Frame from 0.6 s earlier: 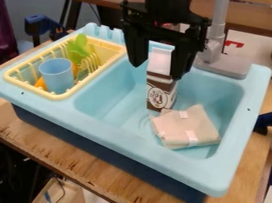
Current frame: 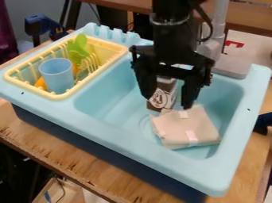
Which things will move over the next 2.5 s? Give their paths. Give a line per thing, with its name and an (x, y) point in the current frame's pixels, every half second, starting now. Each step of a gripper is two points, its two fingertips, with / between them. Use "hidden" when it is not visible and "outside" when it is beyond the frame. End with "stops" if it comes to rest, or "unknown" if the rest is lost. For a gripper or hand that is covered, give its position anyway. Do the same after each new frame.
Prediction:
folded beige cloth: (185, 128) (185, 128) (185, 128) (185, 128) (175, 132) (166, 136)
black gripper: (147, 98)/(186, 108) (153, 110)/(191, 116) (158, 121)/(196, 124) (164, 133)/(200, 133) (150, 135)/(188, 141) (135, 136)/(176, 148)

